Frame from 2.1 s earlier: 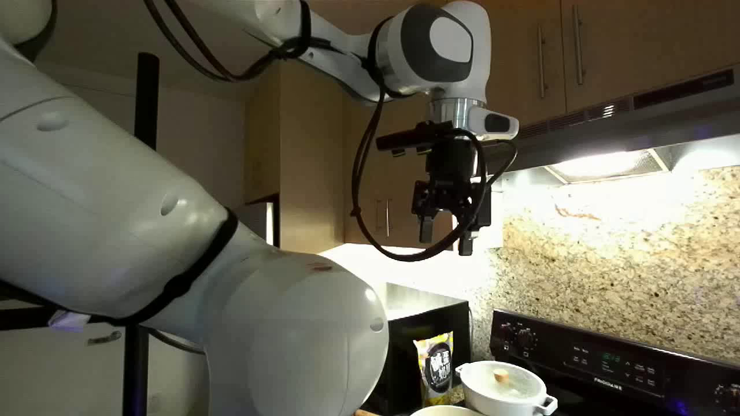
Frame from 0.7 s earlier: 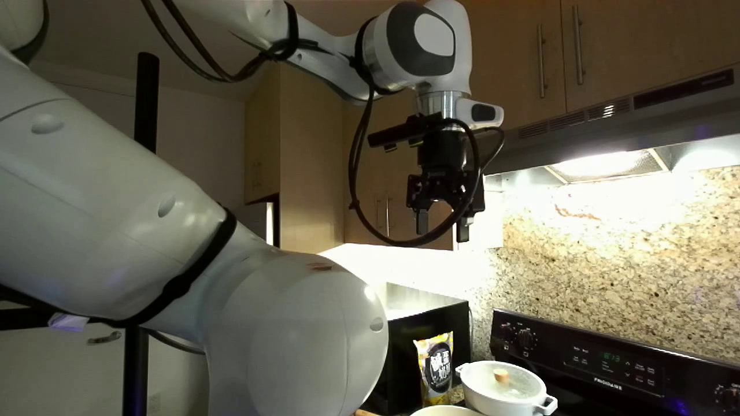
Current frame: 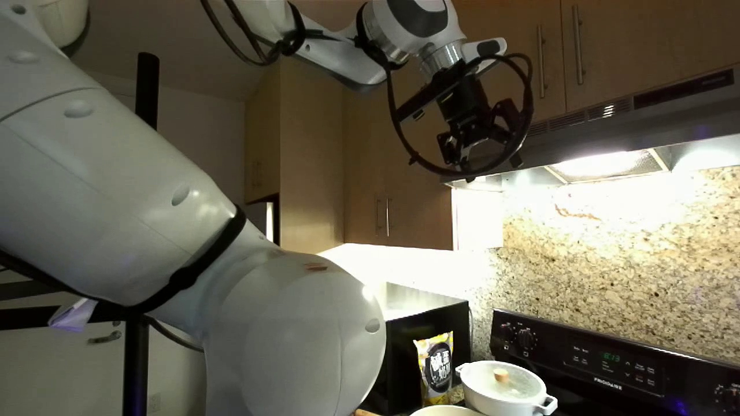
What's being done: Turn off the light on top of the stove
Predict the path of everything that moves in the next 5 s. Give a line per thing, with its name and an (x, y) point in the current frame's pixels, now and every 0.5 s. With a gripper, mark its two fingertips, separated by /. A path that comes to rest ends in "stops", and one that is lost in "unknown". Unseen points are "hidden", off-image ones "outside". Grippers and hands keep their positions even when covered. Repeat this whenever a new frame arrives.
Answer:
gripper: (518, 165)/(476, 179) (521, 150)/(479, 167) (525, 145)/(484, 161) (542, 129)/(500, 145) (565, 92)/(523, 109) (586, 97)/(543, 111) (586, 95)/(543, 109) (598, 92)/(554, 106) (608, 97)/(563, 106) (635, 81)/(586, 93) (651, 75)/(598, 88)

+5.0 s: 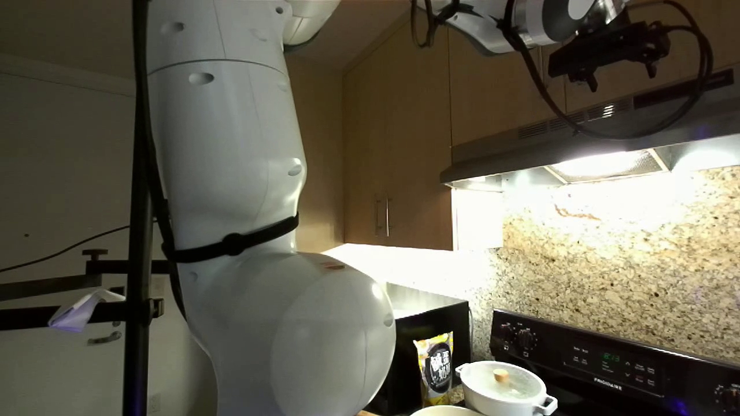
gripper: (651, 75)/(598, 88) (639, 86)/(587, 93) (649, 94)/(596, 100) (663, 88)/(609, 94) (675, 87)/(620, 96) (667, 85)/(615, 100) (677, 85)/(624, 104) (667, 75)/(614, 92) (664, 80)/(612, 97) (666, 96)/(614, 111) (677, 90)/(624, 105)

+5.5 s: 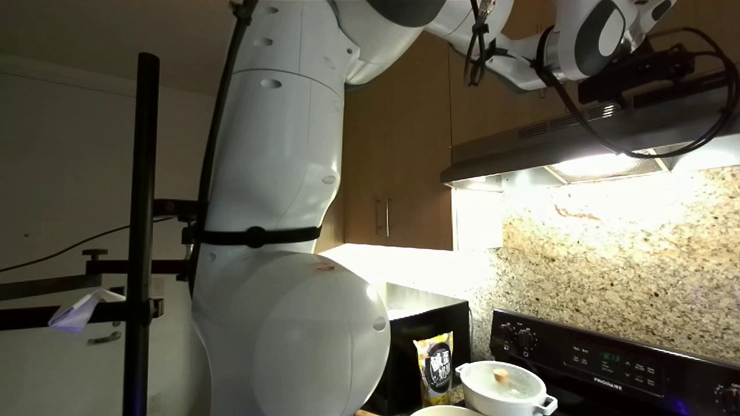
gripper: (679, 89)/(627, 105) (683, 90)/(630, 105) (684, 91)/(631, 105) (703, 83)/(646, 97) (739, 69)/(675, 85) outside/(680, 88) outside/(703, 90) outside/(682, 95) outside/(681, 92) outside/(685, 82) outside/(686, 88)

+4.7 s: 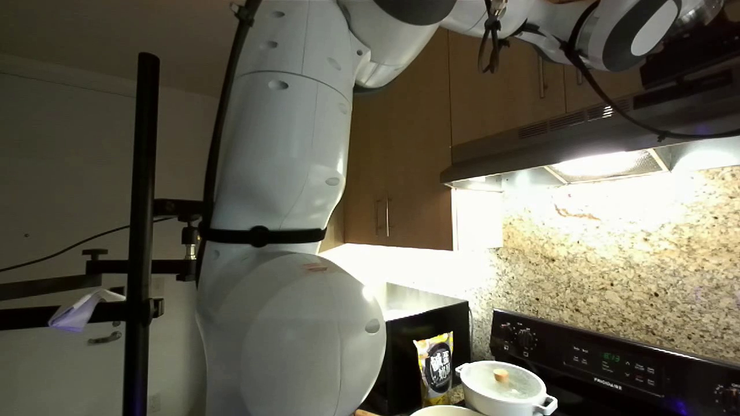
gripper: outside/(685, 83) outside/(685, 89) outside/(685, 91) outside/(691, 90) outside/(728, 83) outside/(726, 73) outside/(688, 68) (680, 67)/(620, 90) (655, 59)/(597, 83) (656, 61)/(598, 85) (651, 77)/(592, 100)

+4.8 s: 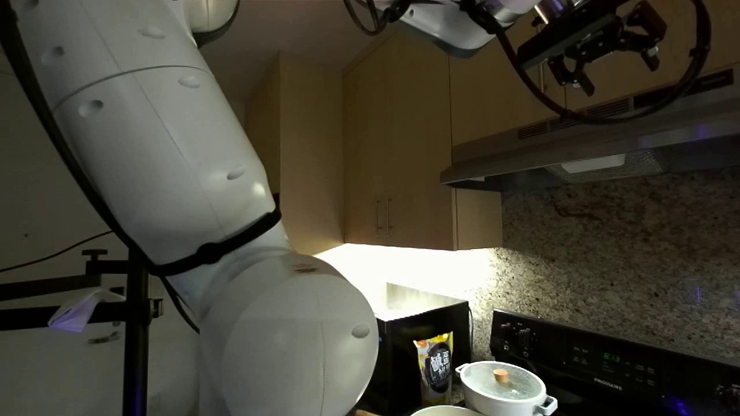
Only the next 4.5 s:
gripper: (654, 69)/(596, 92) (646, 91)/(586, 112) (629, 147)/(572, 160) (610, 168)/(559, 177) (610, 173)/(558, 182) (589, 203)/(536, 206) (584, 218)/(528, 218) (583, 218)/(528, 217) (584, 225)/(529, 223) (576, 269)/(519, 260)

